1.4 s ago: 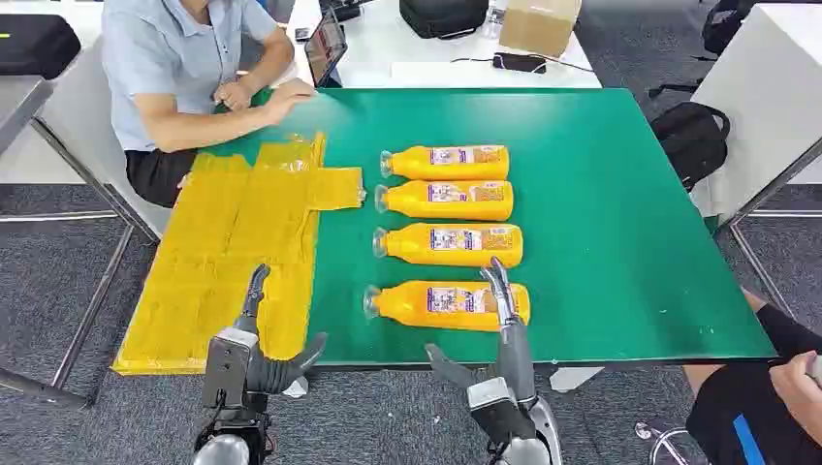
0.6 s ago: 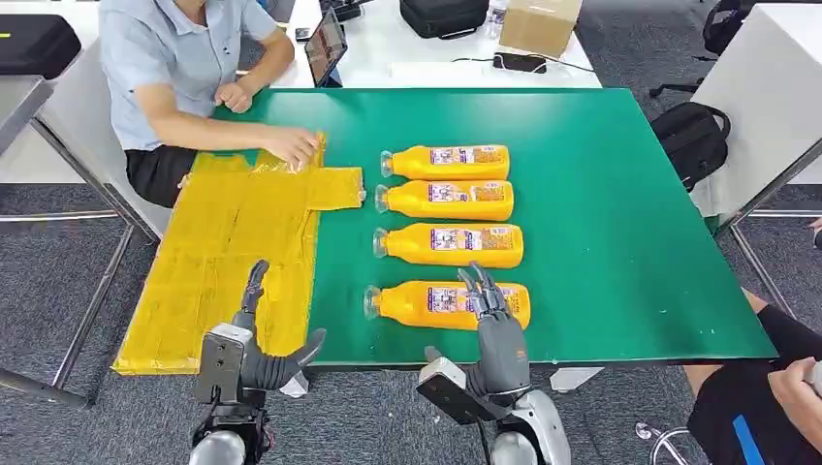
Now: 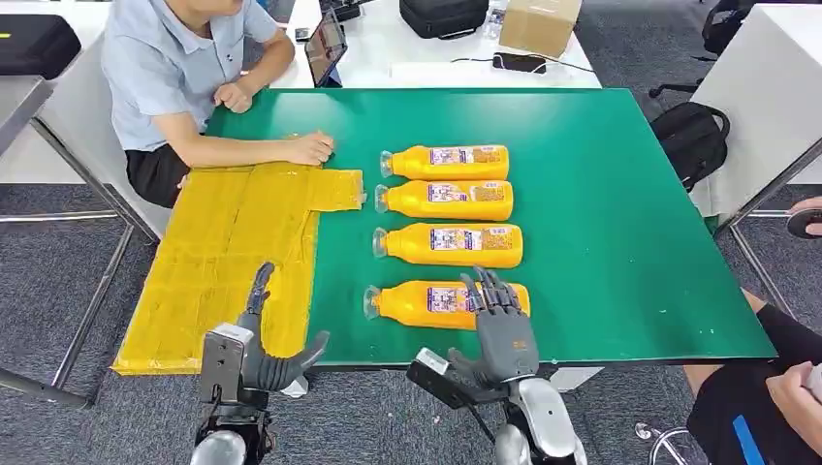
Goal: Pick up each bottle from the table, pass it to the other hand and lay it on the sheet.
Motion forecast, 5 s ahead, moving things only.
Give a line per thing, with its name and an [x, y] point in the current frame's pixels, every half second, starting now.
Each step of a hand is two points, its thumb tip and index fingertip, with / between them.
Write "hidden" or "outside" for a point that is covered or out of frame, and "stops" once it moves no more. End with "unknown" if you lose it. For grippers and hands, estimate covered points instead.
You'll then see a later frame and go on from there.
orange detergent bottle: [451, 304] [458, 300] [465, 296] [473, 292] [473, 286] [474, 281] [462, 287] [435, 266] [439, 246] [465, 232] [443, 230]
left robot hand: [326, 333]/[270, 263] [329, 333]/[274, 264] [331, 334]/[278, 264] [334, 334]/[283, 265] [333, 331]/[281, 263] [331, 328]/[279, 262] [328, 325]/[276, 259] [326, 315]/[276, 253] [334, 314]/[287, 250] [356, 325]/[315, 247] [369, 334]/[331, 245]
right robot hand: [451, 351]/[464, 275] [457, 343]/[476, 271] [464, 334]/[488, 267] [470, 326]/[500, 263] [473, 319]/[499, 263] [475, 312]/[498, 262] [470, 316]/[483, 264] [451, 303]/[465, 247] [459, 285]/[481, 224] [482, 271]/[516, 203] [453, 270]/[480, 213]
human hand (operator in black) on the right: [807, 229]/[789, 209] [794, 223]/[779, 203] [781, 217]/[769, 197] [768, 211]/[759, 191] [764, 218]/[759, 198] [760, 226]/[759, 206] [792, 224]/[788, 199] [807, 225]/[799, 212] [794, 235]/[802, 210] outside outside
human hand (operator in black) on the left: [810, 365]/[805, 394] [813, 363]/[808, 392] [815, 361]/[811, 390] [817, 360]/[814, 388] [817, 360]/[813, 389] [817, 361]/[812, 391] [818, 363]/[812, 391] [820, 377]/[819, 395] outside [804, 352]/[772, 357] [796, 357]/[763, 358]

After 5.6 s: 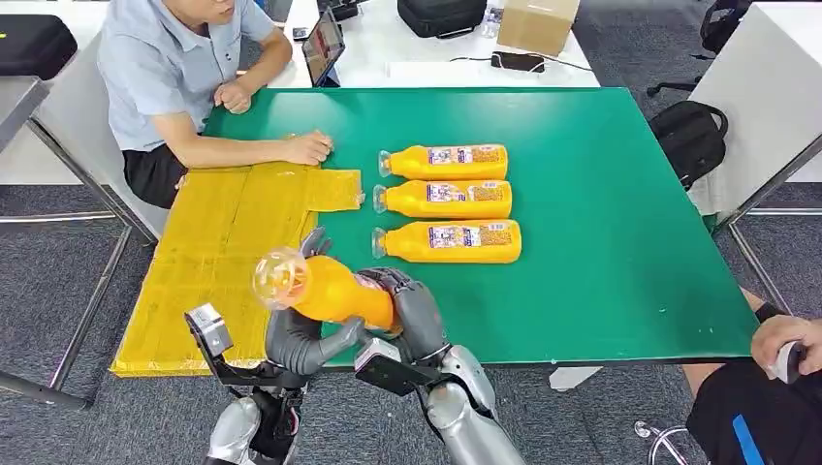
orange detergent bottle: [329, 290] [340, 294] [347, 294] [330, 274] [313, 255] [297, 235] [227, 231] [226, 262] [241, 281] [252, 285] [255, 291]
left robot hand: [360, 324]/[321, 229] [370, 324]/[333, 230] [379, 316]/[356, 253] [360, 296]/[333, 237] [340, 277]/[310, 221] [321, 257]/[288, 204] [272, 252]/[261, 200] [259, 285]/[263, 234] [269, 300]/[284, 241] [283, 299]/[297, 228] [307, 276]/[313, 186]
right robot hand: [369, 331]/[360, 272] [374, 337]/[363, 272] [378, 339]/[375, 276] [368, 340]/[368, 271] [359, 342]/[361, 265] [349, 343]/[355, 259] [345, 339]/[346, 256] [330, 343]/[326, 257] [315, 352]/[308, 265] [312, 358]/[302, 270] [311, 369]/[301, 279]
human hand (person in light blue shirt) on the left: [320, 132]/[333, 144] [320, 132]/[333, 144] [320, 132]/[333, 144] [321, 132]/[334, 144] [322, 132]/[334, 144] [322, 132]/[335, 144] [322, 132]/[335, 144] [322, 132]/[335, 144] [322, 132]/[334, 144] [322, 132]/[335, 144] [332, 149]/[342, 162]
human hand (operator in black) on the right: outside outside outside outside outside outside [746, 428]/[737, 448] [743, 385]/[737, 405] [781, 347]/[772, 369] outside outside
human hand (operator in black) on the left: [803, 366]/[769, 371] [813, 367]/[776, 371] [812, 344]/[774, 373] [810, 339]/[774, 366] [808, 334]/[774, 360] [807, 329]/[774, 353] [808, 328]/[775, 354] [806, 328]/[774, 355] [801, 329]/[771, 355] [808, 330]/[774, 357] [808, 330]/[774, 357]

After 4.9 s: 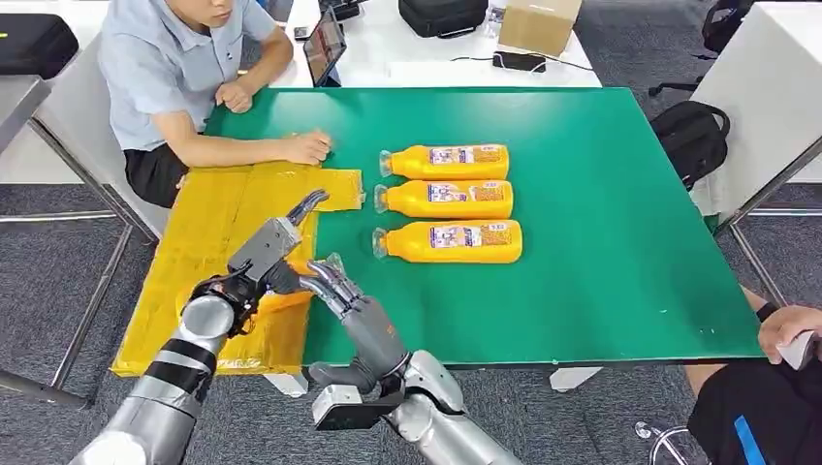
orange detergent bottle: [254, 290] [256, 292] [257, 293] [254, 287] [254, 189] [266, 145] stops
orange detergent bottle: [451, 241] [455, 244] [461, 279] [462, 287] [462, 286] [461, 284] [459, 277] [457, 271] [451, 267] [437, 259] [428, 220]
left robot hand: [308, 284]/[325, 194] [302, 246]/[267, 152] [231, 258]/[151, 188] [217, 290]/[127, 223] [232, 298]/[141, 232] [256, 289]/[175, 222] [257, 286]/[176, 218] [258, 284]/[178, 215] [263, 281]/[186, 210] [298, 299]/[233, 221] [353, 338]/[306, 250]
right robot hand: [311, 369]/[299, 279] [314, 370]/[308, 279] [394, 339]/[408, 257] [472, 325]/[480, 254] [507, 329]/[515, 262] [502, 313]/[510, 250] [497, 305]/[504, 249] [492, 296]/[498, 248] [486, 295]/[492, 248] [471, 293]/[479, 244] [450, 265]/[476, 206]
human hand (person in light blue shirt) on the left: [320, 132]/[333, 144] [382, 218]/[381, 235] [394, 263]/[392, 283] [322, 257]/[323, 295] [300, 177]/[307, 200] [307, 129]/[315, 153] [306, 151]/[313, 169] [306, 174]/[311, 185] stops
human hand (operator in black) on the right: outside outside outside [782, 213]/[771, 191] [751, 223]/[741, 201] [731, 230]/[719, 210] [731, 232]/[717, 215] [732, 233]/[716, 219] [757, 227]/[744, 213] [782, 246]/[795, 216] [778, 306]/[799, 272]

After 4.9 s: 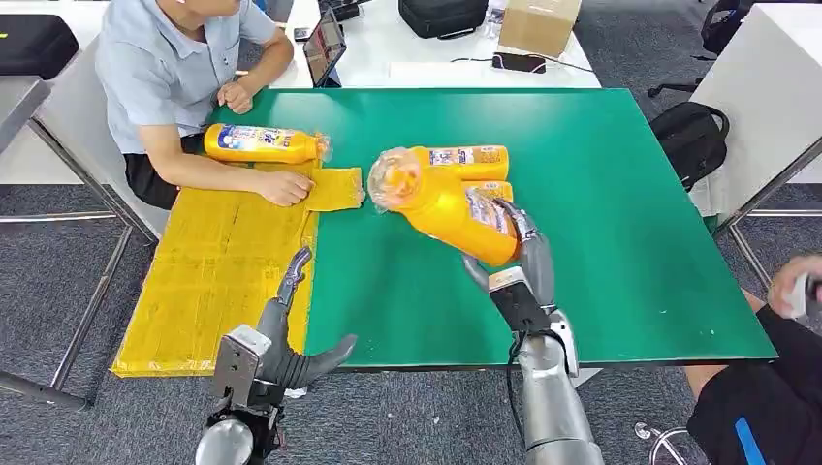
orange detergent bottle: [448, 211] [349, 258] [291, 300] [281, 281] [276, 262] [274, 257] [246, 268] [246, 278] [256, 287] [263, 294] [265, 292]
left robot hand: [353, 338]/[307, 249] [354, 339]/[303, 253] [350, 328]/[306, 236] [339, 314]/[311, 239] [328, 300]/[295, 249] [292, 296]/[256, 242] [265, 293]/[231, 244] [267, 307]/[244, 250] [276, 325]/[264, 255] [284, 339]/[277, 258] [221, 221]/[123, 167]
right robot hand: [465, 257]/[495, 200] [389, 295]/[400, 227] [352, 330]/[341, 256] [322, 348]/[325, 255] [315, 352]/[326, 255] [338, 349]/[332, 273] [353, 342]/[343, 275] [350, 343]/[336, 278] [342, 347]/[325, 283] [339, 347]/[320, 284] [344, 344]/[360, 254]
human hand (person in light blue shirt) on the left: [308, 177]/[312, 186] [308, 177]/[312, 186] [308, 177]/[312, 186] [308, 177]/[312, 186] [308, 177]/[312, 186] [308, 177]/[312, 186] [308, 177]/[312, 186] [307, 176]/[311, 185] [306, 175]/[310, 184] [313, 168]/[317, 177] [408, 198]/[402, 216]
human hand (operator in black) on the right: [778, 306]/[799, 272] outside outside outside outside outside [737, 437]/[727, 453] outside outside outside outside
human hand (operator in black) on the left: outside [818, 373]/[814, 414] [818, 381]/[814, 422] [817, 379]/[815, 422] [817, 371]/[808, 410] [812, 350]/[787, 386] [810, 349]/[787, 385] [811, 341]/[791, 377] [812, 332]/[794, 365] [817, 315]/[809, 340] outside

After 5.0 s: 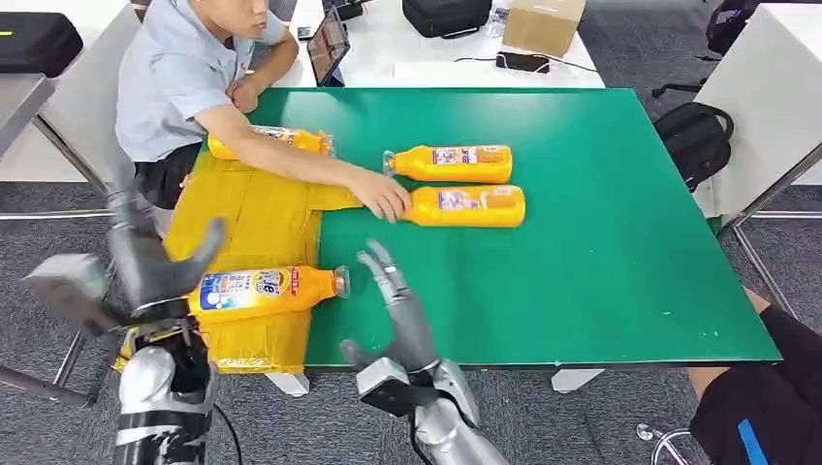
orange detergent bottle: [265, 292] [261, 293] [254, 250] [248, 207] [249, 186] [254, 180] stops
orange detergent bottle: [459, 206] [461, 295] [460, 292] [459, 289] [457, 284] [455, 277] [456, 274] [451, 259] [500, 212] [376, 274] [315, 316]
left robot hand: [221, 221]/[123, 167] [173, 286]/[60, 267] [188, 283]/[77, 257] [203, 280]/[94, 247] [215, 277]/[111, 240] [225, 273]/[130, 235] [230, 267]/[139, 229] [292, 290]/[217, 239] [363, 351]/[315, 268] [376, 357]/[327, 281] [371, 340]/[326, 244]
right robot hand: [344, 344]/[360, 254] [447, 374]/[455, 297] [466, 352]/[474, 278] [485, 331]/[494, 259] [491, 315]/[500, 251] [489, 303]/[496, 251] [495, 299]/[498, 252] [487, 306]/[496, 254] [497, 266]/[536, 220] [414, 317]/[425, 256] [361, 364]/[356, 290]
human hand (person in light blue shirt) on the left: [408, 198]/[402, 216] [405, 281]/[396, 304] [349, 239]/[341, 260] [294, 196]/[286, 216] [259, 203]/[251, 221] [237, 244]/[229, 259] [232, 252]/[225, 267] stops
human hand (operator in black) on the right: outside [818, 213]/[816, 198] [791, 224]/[783, 207] [765, 235]/[750, 216] [750, 241]/[734, 222] [743, 244]/[728, 227] [750, 224]/[736, 209] [777, 216]/[783, 190] [786, 270]/[796, 240] outside outside
human hand (operator in black) on the left: outside outside outside outside outside outside outside outside outside [818, 337]/[816, 374] [817, 366]/[807, 403]

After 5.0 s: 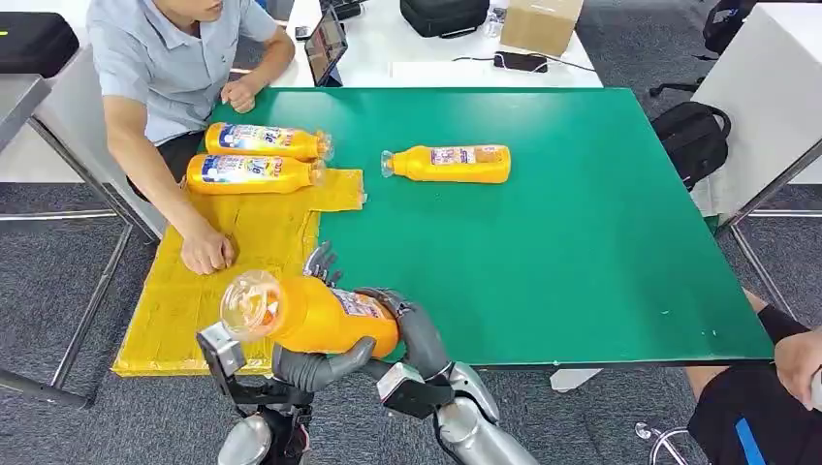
orange detergent bottle: [315, 316] [295, 313] [313, 305] [308, 302] [271, 275] [266, 268] [271, 268] [271, 266] stops
orange detergent bottle: [450, 163] [450, 163] [450, 163] [450, 163] [450, 163] [450, 163] [450, 163] [450, 163] [457, 202] [459, 252] [453, 285]
left robot hand: [371, 340]/[326, 244] [349, 337]/[315, 249] [348, 335]/[307, 272] [338, 332]/[286, 280] [295, 299]/[267, 248] [284, 295]/[275, 239] [283, 300]/[288, 234] [290, 289]/[284, 217] [257, 235]/[200, 169] [218, 229]/[118, 171] [198, 262]/[80, 210]
right robot hand: [361, 364]/[356, 290] [353, 358]/[340, 289] [340, 379]/[343, 292] [354, 374]/[349, 301] [359, 370]/[349, 302] [354, 369]/[342, 301] [349, 367]/[334, 300] [347, 370]/[331, 302] [345, 377]/[333, 305] [391, 359]/[386, 288] [456, 328]/[457, 262]
human hand (person in light blue shirt) on the left: [232, 249]/[225, 266] [191, 235]/[185, 254] [189, 236]/[186, 253] [190, 236]/[187, 253] [190, 235]/[187, 252] [189, 235]/[187, 250] [183, 234]/[182, 250] [295, 174]/[300, 198] [396, 194]/[395, 219] [401, 242]/[392, 271] [372, 247]/[363, 282]
human hand (person in light blue shirt) on the right: [221, 95]/[234, 108] [221, 95]/[234, 108] [221, 95]/[234, 108] [221, 95]/[234, 108] [221, 95]/[234, 108] [221, 95]/[234, 108] [221, 95]/[234, 108] [222, 95]/[234, 108] [231, 94]/[240, 106] stops
human hand (operator in black) on the right: outside outside outside outside [754, 430]/[741, 450] [759, 412]/[746, 432] [775, 393]/[758, 412] outside outside outside [788, 230]/[777, 204]
human hand (operator in black) on the left: [817, 366]/[807, 403] [816, 355]/[792, 389] [809, 330]/[782, 361] [807, 323]/[779, 353] [807, 322]/[779, 352] [807, 324]/[780, 353] [807, 325]/[780, 355] [811, 317]/[784, 347] outside outside outside

